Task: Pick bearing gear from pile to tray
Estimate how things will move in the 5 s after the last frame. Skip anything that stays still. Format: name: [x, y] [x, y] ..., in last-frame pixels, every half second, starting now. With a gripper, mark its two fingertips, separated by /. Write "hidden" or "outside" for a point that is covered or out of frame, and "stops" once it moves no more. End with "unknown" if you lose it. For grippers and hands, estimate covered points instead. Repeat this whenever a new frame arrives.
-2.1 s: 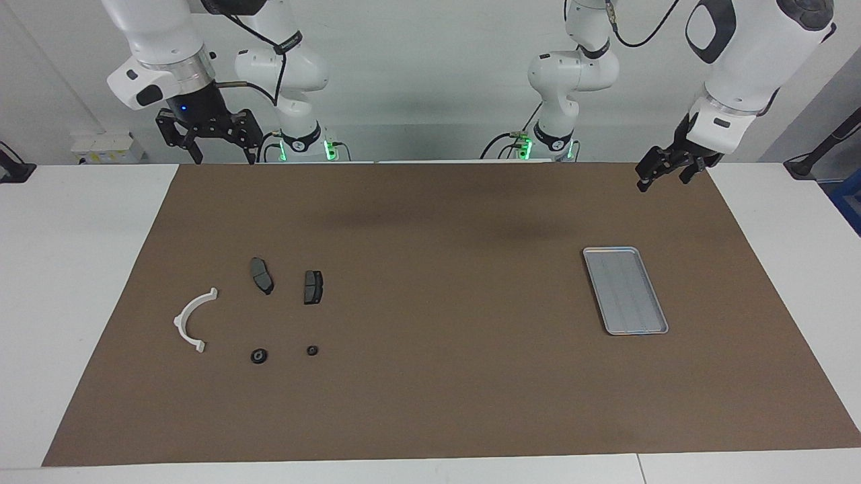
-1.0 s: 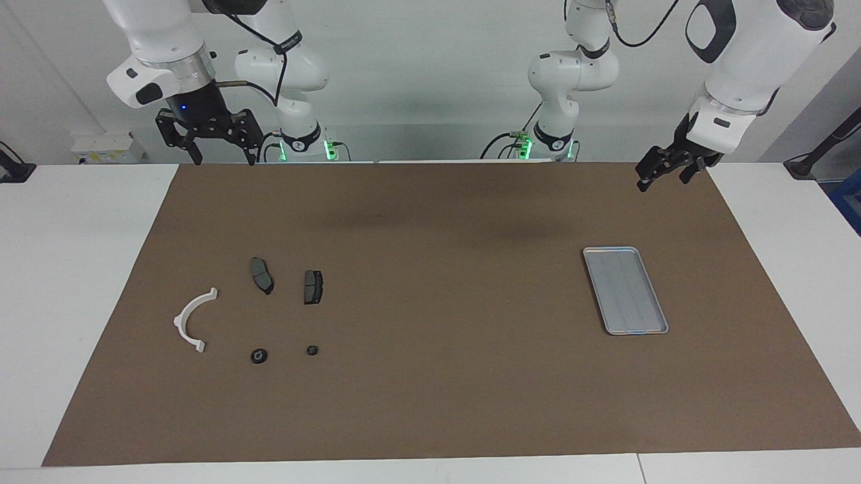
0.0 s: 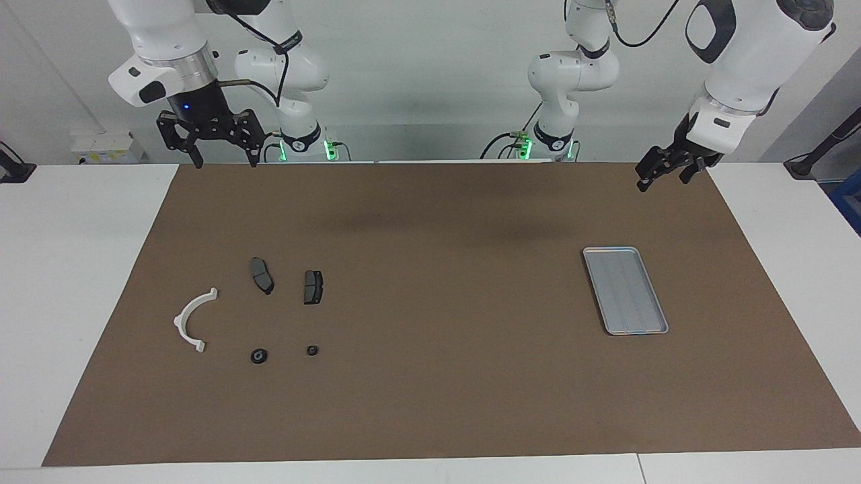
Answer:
small black bearing gear: [312, 351] [312, 351] [312, 351] [312, 351] [312, 351] [312, 351] [312, 351] [312, 351] [312, 351] [310, 347] [345, 289]
robot's right gripper: [201, 165]/[252, 164] [208, 188]/[257, 187] [243, 266]/[288, 263] [276, 309]/[317, 311] [289, 333]/[328, 339] [288, 344]/[327, 350] [289, 349]/[324, 356] [290, 348]/[324, 355] [301, 350]/[317, 353] [302, 347]/[311, 349] [337, 287]/[348, 290]

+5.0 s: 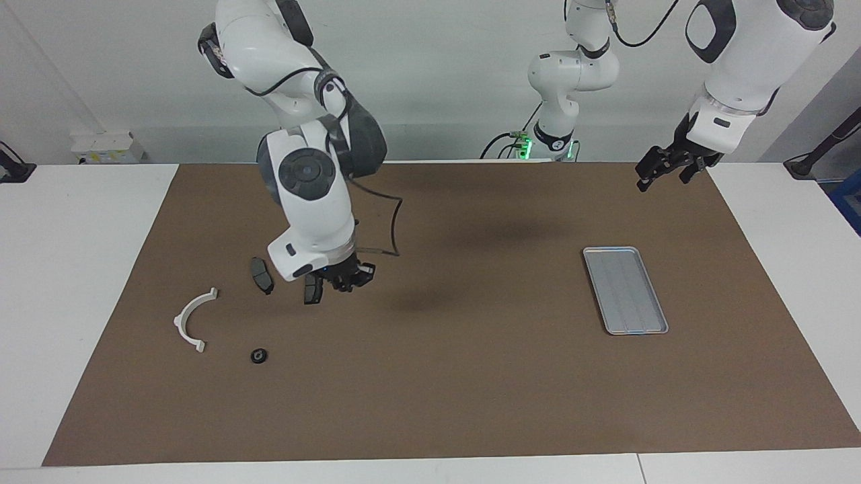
small black bearing gear: [346, 288] [440, 248] [479, 262] [488, 280] stops
robot's left gripper: [644, 187]/[684, 179] [644, 187]/[684, 179] [644, 187]/[684, 179] [644, 187]/[684, 179] [644, 187]/[684, 179] [644, 187]/[684, 179] [644, 187]/[684, 179] [644, 187]/[683, 179] [605, 196]/[648, 196] [504, 232]/[544, 229] [477, 273]/[513, 269]
robot's right gripper: [339, 285]/[350, 288] [435, 242]/[445, 247] [473, 260]/[481, 265] [485, 280]/[493, 284] [484, 285]/[492, 290] [458, 271]/[486, 290] [353, 274]/[397, 286] [235, 317]/[282, 316] [226, 330]/[268, 329] [231, 344]/[273, 342] [235, 348]/[275, 346]

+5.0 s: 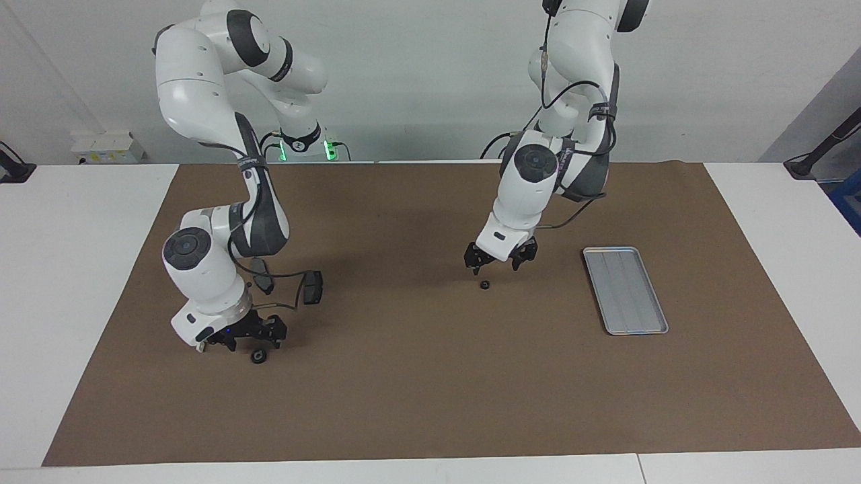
small black bearing gear: [484, 285] [484, 285] [484, 285] [484, 285] [484, 285] [506, 283] [587, 275] [620, 271] [617, 268] stops
larger black bearing gear: [258, 356] [258, 356] [258, 356] [258, 357] [256, 358] [255, 355] [284, 321] [365, 261] [449, 258] [476, 278] [475, 282]
robot's left gripper: [476, 274]/[512, 269] [468, 284]/[502, 278] [472, 291]/[500, 286] [471, 291]/[499, 286] [475, 290]/[496, 286] [498, 287]/[507, 285] [603, 274]/[612, 274] [620, 273]/[629, 273] [618, 268]/[626, 268] stops
robot's right gripper: [235, 348]/[275, 346] [237, 353]/[277, 351] [238, 353]/[278, 351] [239, 354]/[273, 352] [248, 355]/[265, 354] [249, 352]/[264, 351] [248, 328]/[265, 327] [359, 255]/[375, 259] [444, 253]/[458, 259] [472, 276]/[484, 282] [472, 279]/[483, 285]

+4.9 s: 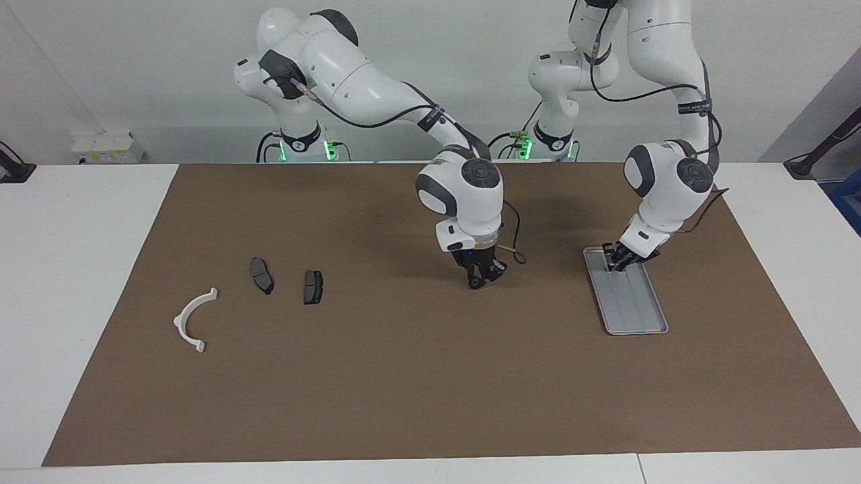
larger black bearing gear: [475, 282] [474, 283] [474, 284] [474, 284] [474, 284] [474, 284] [474, 284] [474, 284] [473, 285] [478, 287] [520, 291]
robot's left gripper: [613, 268]/[622, 268] [606, 269]/[631, 268] [551, 279]/[585, 274] [492, 291]/[525, 284] [465, 289]/[496, 282] [464, 288]/[491, 281] [459, 289]/[486, 281] [461, 290]/[484, 283] [464, 292]/[487, 285] [473, 293]/[484, 289] [537, 293]/[549, 289]
robot's right gripper: [472, 279]/[483, 285] [463, 275]/[485, 286] [438, 265]/[469, 285] [350, 263]/[392, 276] [282, 274]/[328, 279] [213, 271]/[264, 266] [196, 231]/[248, 227] [192, 210]/[243, 207] [192, 178]/[243, 175] [190, 177]/[239, 175] [193, 183]/[242, 181]

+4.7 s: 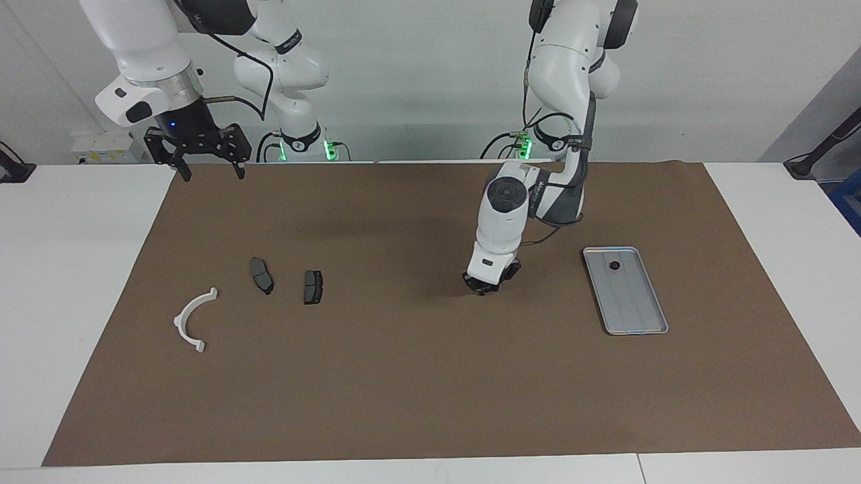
larger black bearing gear: [482, 288] [541, 293] [601, 298] [624, 300] stops
robot's left gripper: [482, 293]/[494, 289] [576, 295]/[589, 292] [632, 302]/[646, 300] [621, 305]/[634, 304] [621, 305]/[634, 304] [625, 305]/[638, 304] [625, 305]/[638, 304] [621, 305]/[643, 303] [635, 265]/[674, 261] [652, 189]/[694, 186] [656, 195]/[697, 191]

